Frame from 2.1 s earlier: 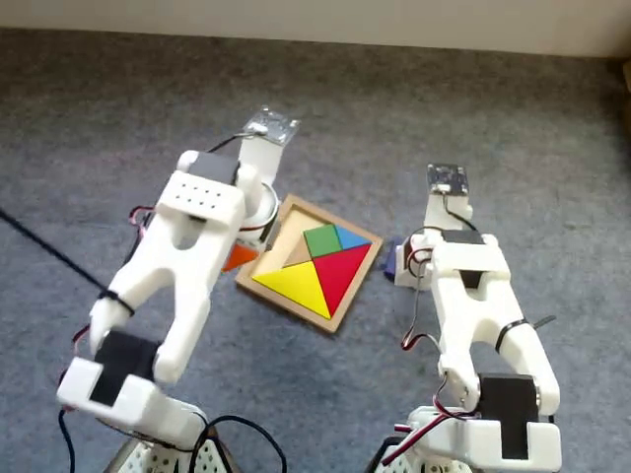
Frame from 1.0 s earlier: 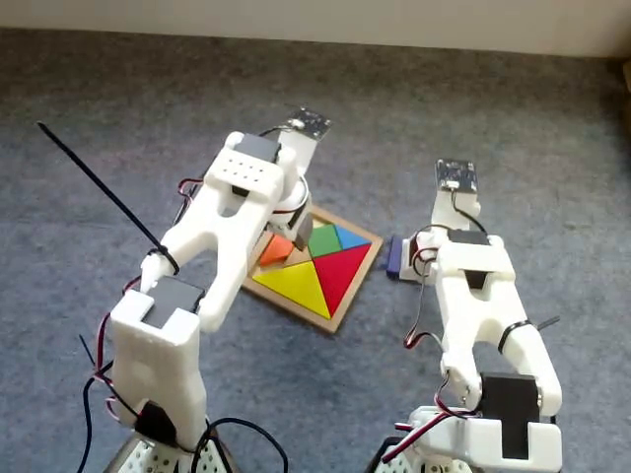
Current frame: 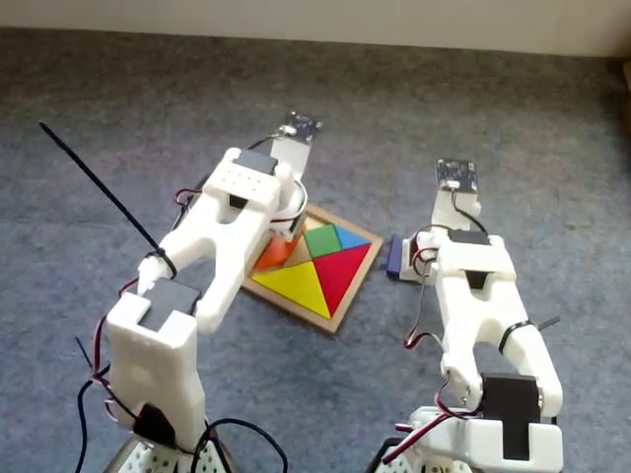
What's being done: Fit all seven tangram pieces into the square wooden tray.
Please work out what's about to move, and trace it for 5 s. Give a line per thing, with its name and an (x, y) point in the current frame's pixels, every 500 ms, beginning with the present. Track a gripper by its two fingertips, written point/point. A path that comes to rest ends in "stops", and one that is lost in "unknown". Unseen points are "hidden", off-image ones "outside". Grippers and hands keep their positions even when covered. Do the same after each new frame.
orange parallelogram piece: (277, 249) (275, 254) (275, 254) (275, 254) (295, 271) (294, 273) stops
square wooden tray: (311, 262) (311, 262) (311, 262) (311, 262) (329, 267) stops
large yellow triangle piece: (298, 286) (298, 286) (298, 286) (298, 286) (326, 294) stops
large red triangle piece: (338, 273) (338, 273) (338, 273) (338, 273) (360, 269) stops
small tan triangle piece: (299, 254) (299, 254) (299, 254) (299, 254) (316, 262) stops
left gripper: (270, 234)/(290, 240) (255, 252)/(273, 265) (219, 242)/(237, 249) (223, 261)/(239, 269) (257, 288)/(271, 298) (242, 306)/(258, 315) (174, 319)/(191, 322) (172, 338)/(189, 342) stops
right gripper: (402, 274)/(419, 276) (402, 274)/(419, 276) (402, 274)/(419, 276) (409, 274)/(426, 276) (423, 275)/(439, 278) (425, 272)/(444, 274) (405, 264)/(432, 258) (386, 259)/(418, 251) (382, 261)/(416, 250) (382, 269)/(413, 254) (385, 271)/(413, 256)

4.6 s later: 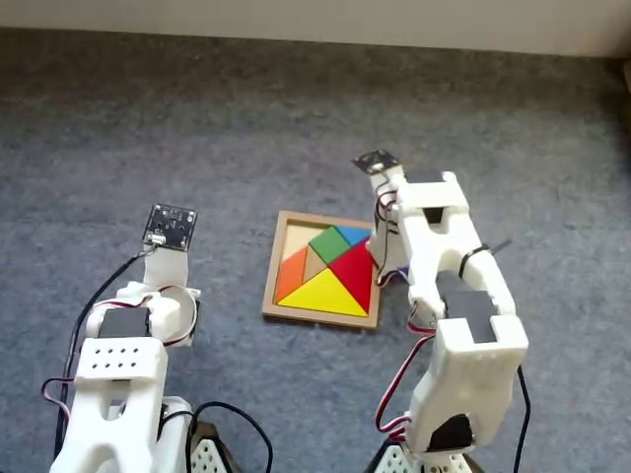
purple triangle piece: (401, 262) (402, 262) (404, 261) (372, 260) (319, 259) (301, 240) (298, 236) stops
right gripper: (383, 271)/(412, 255) (386, 271)/(413, 256) (390, 270)/(414, 256) (359, 264)/(383, 254) (305, 255)/(330, 249) (295, 234)/(316, 241) (292, 228)/(315, 239) (291, 226)/(316, 238) (296, 207)/(321, 218) (314, 207)/(335, 216) (319, 217)/(339, 224)

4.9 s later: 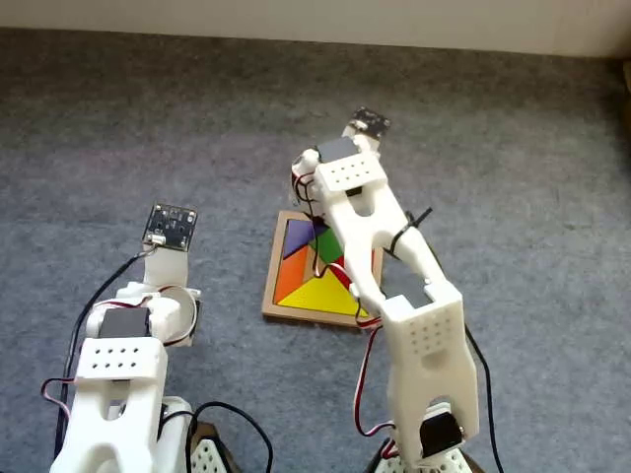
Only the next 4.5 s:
left gripper: (172, 338)/(189, 342) (169, 337)/(187, 341) (167, 335)/(185, 339) (164, 336)/(182, 340) (164, 336)/(181, 340) (164, 336)/(181, 340) (182, 345)/(200, 350) (181, 365)/(198, 371) stops
right gripper: (314, 216)/(334, 223) (336, 223)/(357, 229) (358, 230)/(379, 236) (389, 276)/(410, 282) (393, 325)/(409, 331) (389, 351)/(406, 355) (392, 357)/(409, 361) (396, 368)/(412, 372) stops

